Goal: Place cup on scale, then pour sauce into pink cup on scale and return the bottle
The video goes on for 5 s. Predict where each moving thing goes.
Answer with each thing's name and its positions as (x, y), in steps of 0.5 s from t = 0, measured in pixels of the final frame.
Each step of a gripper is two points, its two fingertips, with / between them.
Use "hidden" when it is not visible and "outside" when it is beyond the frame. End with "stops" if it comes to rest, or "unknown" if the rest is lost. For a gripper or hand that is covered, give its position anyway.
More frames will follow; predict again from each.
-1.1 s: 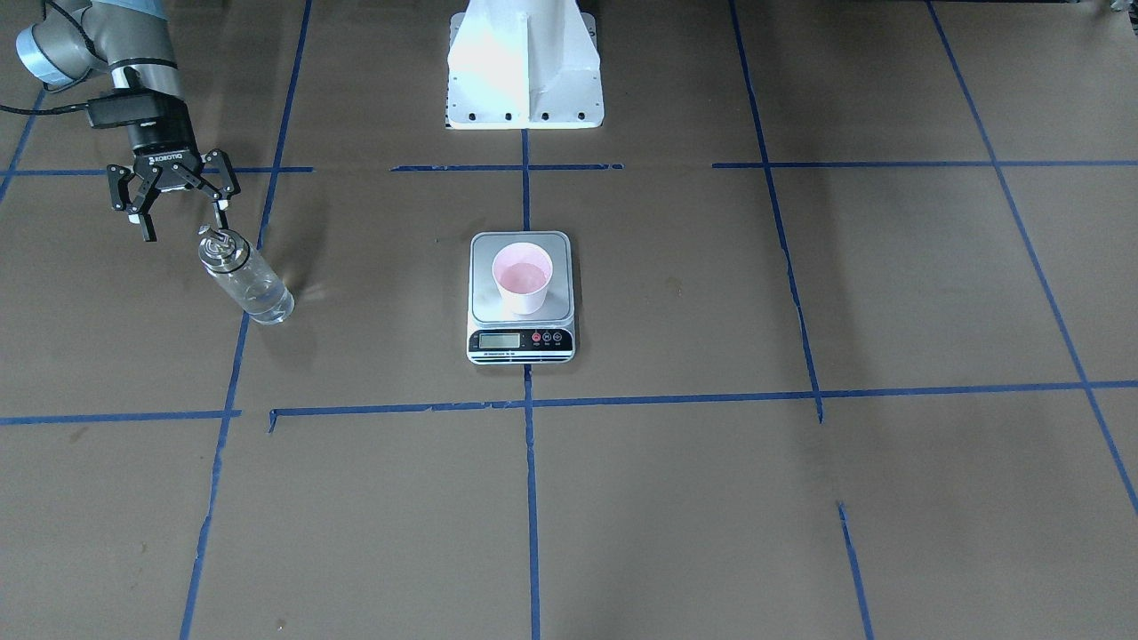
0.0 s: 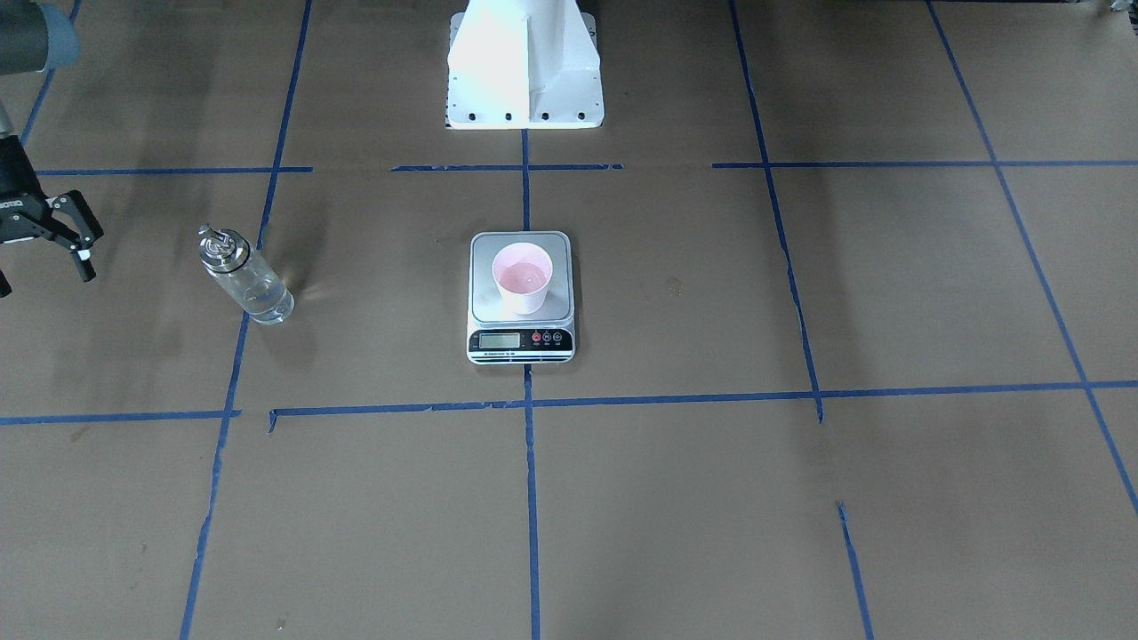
robot's right gripper: (92, 281)/(14, 295) outside outside outside outside outside outside stops

